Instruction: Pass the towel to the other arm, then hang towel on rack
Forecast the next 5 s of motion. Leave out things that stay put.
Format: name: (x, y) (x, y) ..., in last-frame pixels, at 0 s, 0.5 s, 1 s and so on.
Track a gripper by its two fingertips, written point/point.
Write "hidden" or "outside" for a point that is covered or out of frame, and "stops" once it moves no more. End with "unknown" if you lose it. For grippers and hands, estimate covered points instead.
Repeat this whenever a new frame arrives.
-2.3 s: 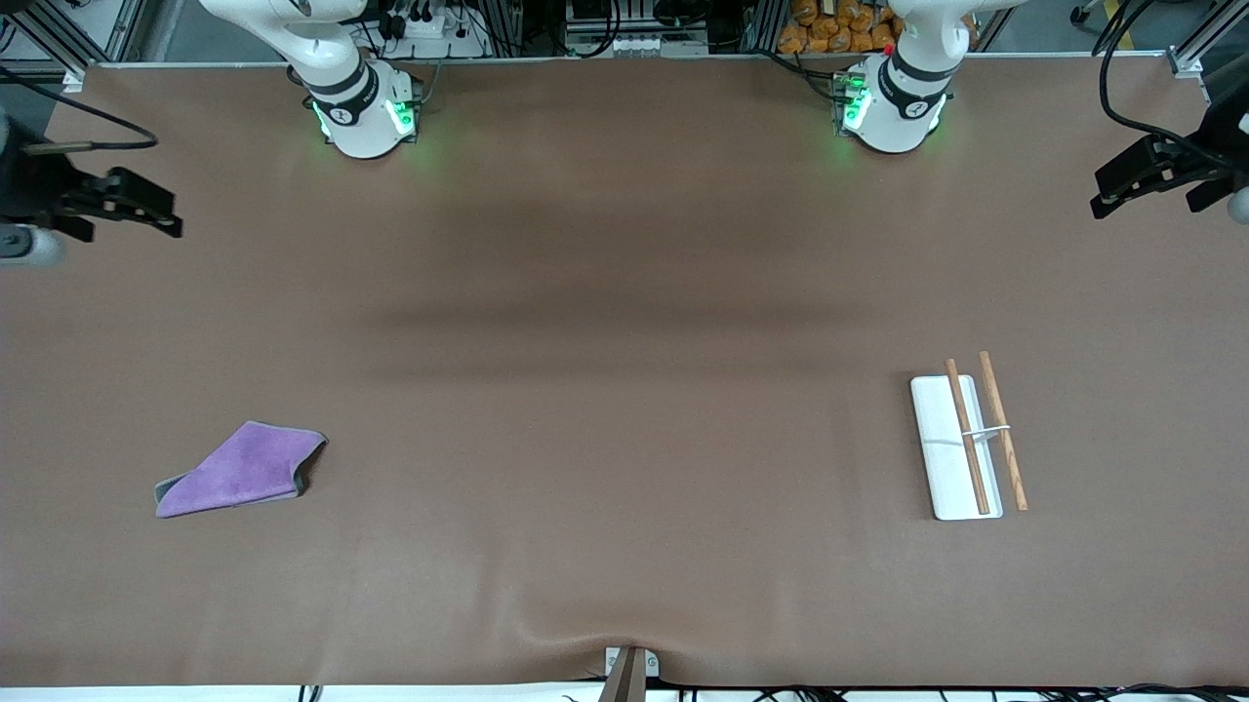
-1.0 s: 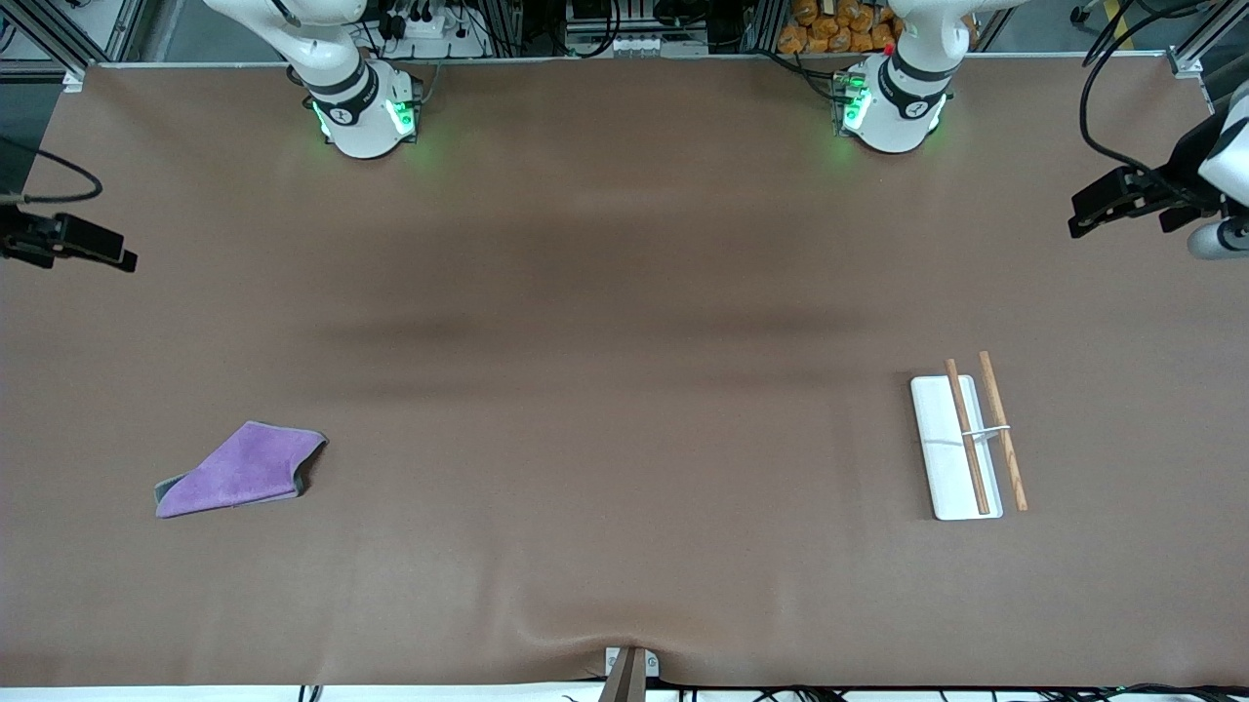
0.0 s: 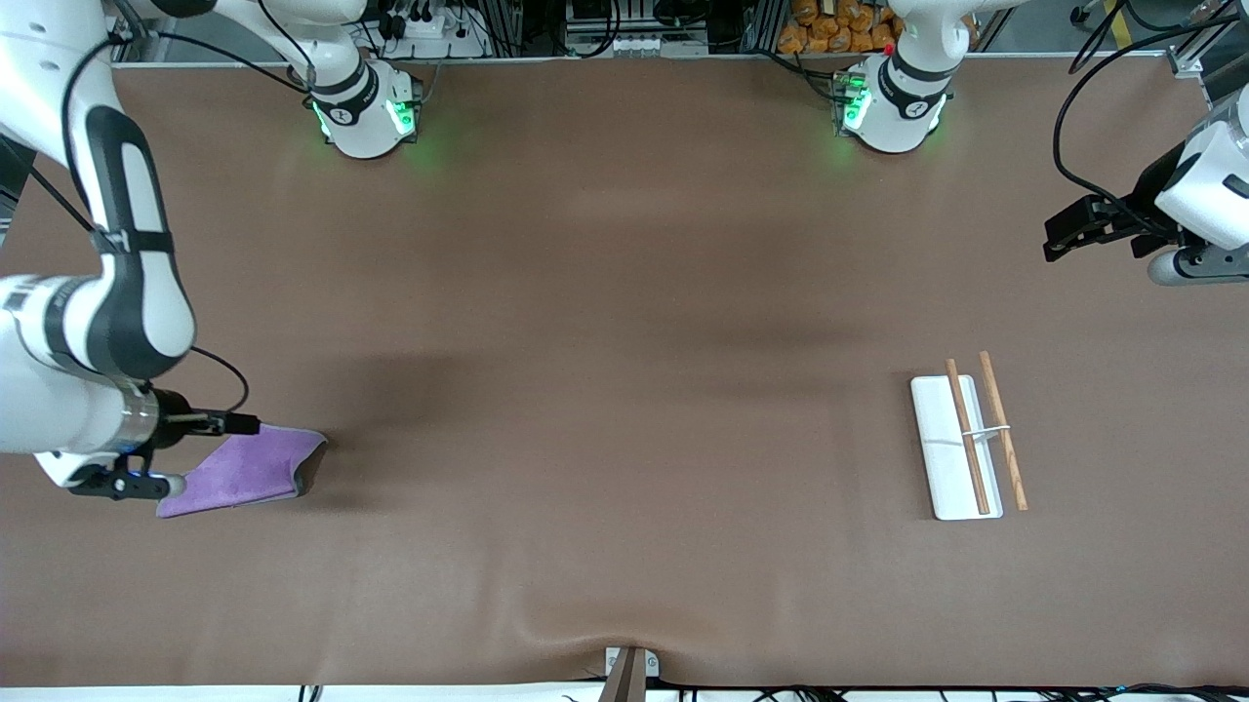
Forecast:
purple and grey towel: (246, 470) (246, 470) (246, 470) (246, 470) (256, 470) (306, 467) (405, 453) (551, 425) (658, 392) (714, 353) (720, 357)
robot's left gripper: (1049, 255)/(1130, 251) (1047, 255)/(1127, 251) (1044, 256)/(1123, 251) (1042, 259)/(1121, 255) (1039, 261)/(1117, 257) (1032, 263)/(1110, 260) (1001, 281)/(1077, 275) (918, 316)/(984, 299) (858, 354)/(906, 321) (796, 380)/(834, 337) (771, 385)/(801, 336)
robot's right gripper: (199, 423)/(255, 426) (242, 456)/(297, 456) (266, 457)/(318, 457) (274, 461)/(321, 462) (292, 466)/(301, 466) (305, 462)/(306, 462) (347, 419)/(348, 418) (540, 375)/(542, 374) (658, 351)/(659, 350) (718, 316)/(719, 315) (722, 326)/(723, 325)

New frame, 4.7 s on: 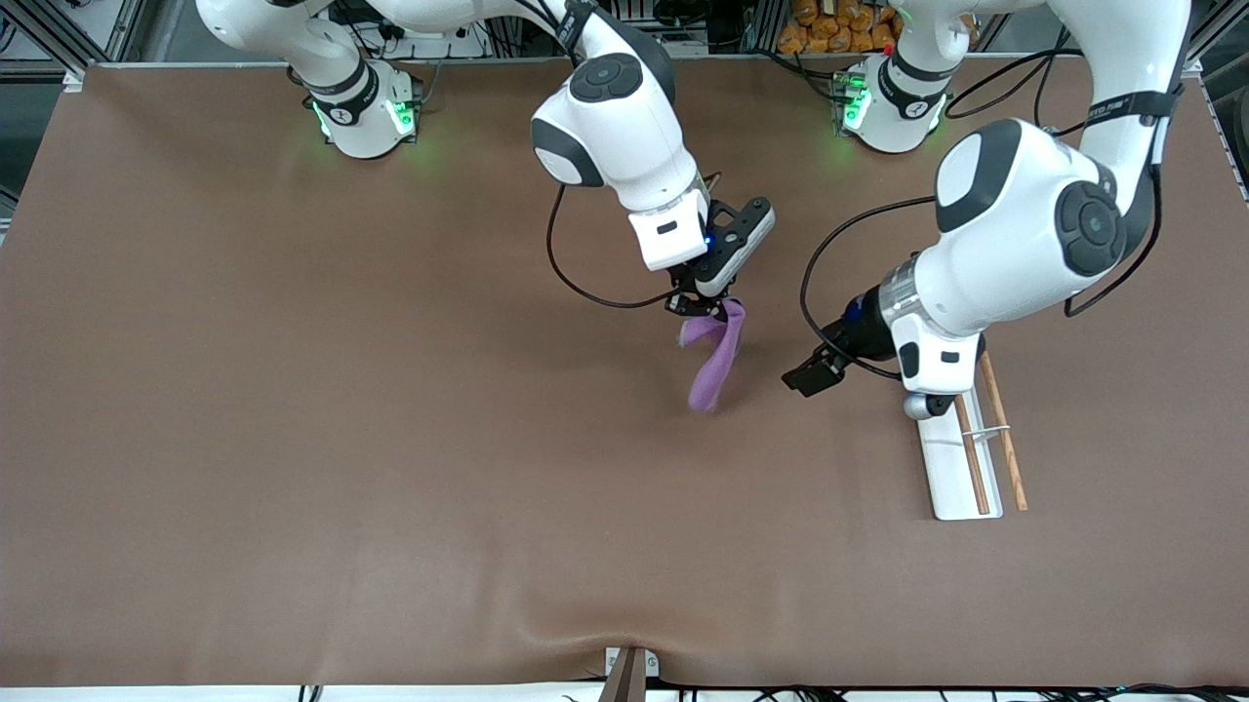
purple and grey towel: (714, 353) (723, 358) (724, 364) (716, 366) (718, 363) (720, 362) (740, 356) (759, 350) (830, 373) (910, 400) (951, 396)
robot's left gripper: (789, 381)/(824, 337) (766, 386)/(794, 336) (750, 384)/(775, 332) (735, 374)/(759, 321) (738, 363)/(762, 313) (741, 349)/(754, 323) (748, 340)/(749, 339) (816, 345)/(816, 343) (890, 358)/(890, 357) (953, 375)/(954, 374) (1005, 382)/(1006, 381)
robot's right gripper: (722, 317)/(723, 316) (721, 329)/(722, 328) (722, 329)/(722, 328) (722, 328)/(723, 327) (723, 328)/(724, 327) (723, 328)/(724, 327) (723, 328)/(724, 327) (723, 328)/(726, 324) (706, 344)/(736, 307) (590, 432)/(644, 390) (374, 518)/(443, 493)

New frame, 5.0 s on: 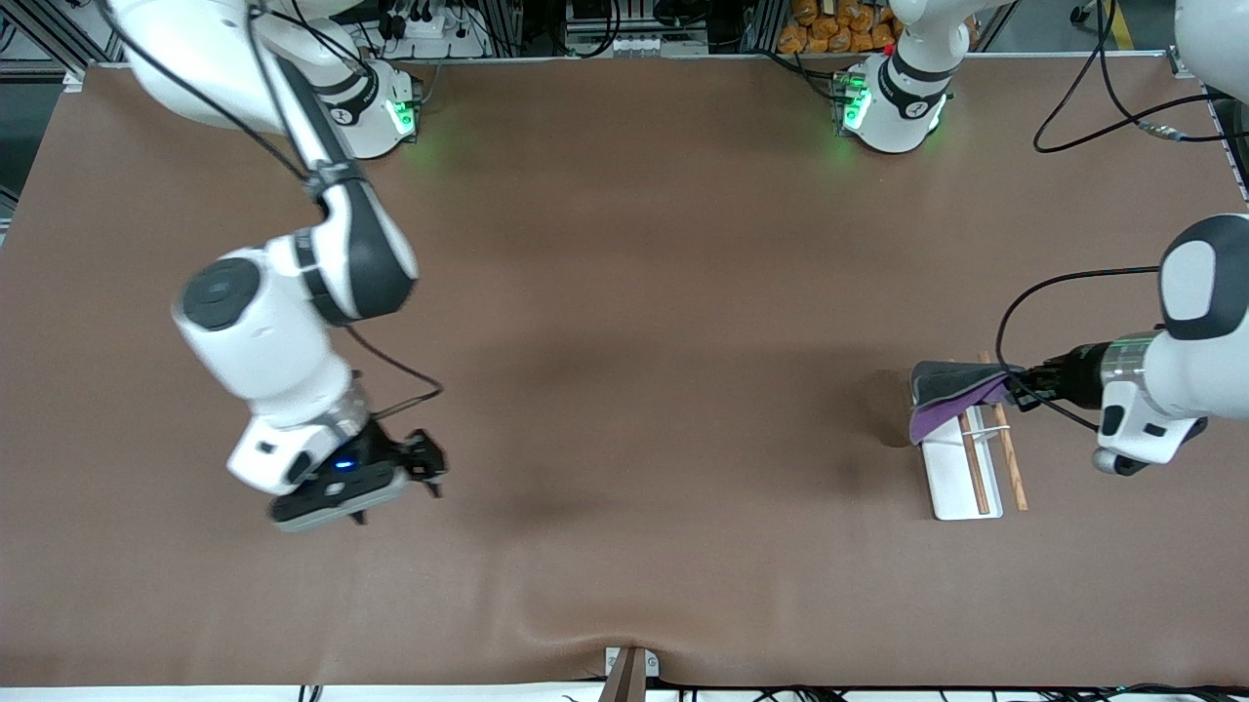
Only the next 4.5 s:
purple and grey towel: (954, 396) (972, 396) (976, 397) (983, 399) (973, 400) (964, 400) stops
robot's left gripper: (1009, 382)/(1010, 381) (1055, 390)/(1056, 389) (1061, 397)/(1062, 396) (1080, 397)/(1081, 396) (1074, 401)/(1082, 397) (1077, 409)/(1118, 389) (1132, 365)/(1191, 344) (1154, 330)/(1223, 309) (1127, 267)/(1208, 252) (1101, 254)/(1183, 239)
robot's right gripper: (360, 516)/(429, 492) (227, 495)/(297, 485) (91, 425)/(165, 427) (30, 337)/(110, 342) (19, 301)/(100, 308) (21, 249)/(99, 257) (50, 233)/(129, 237) stops

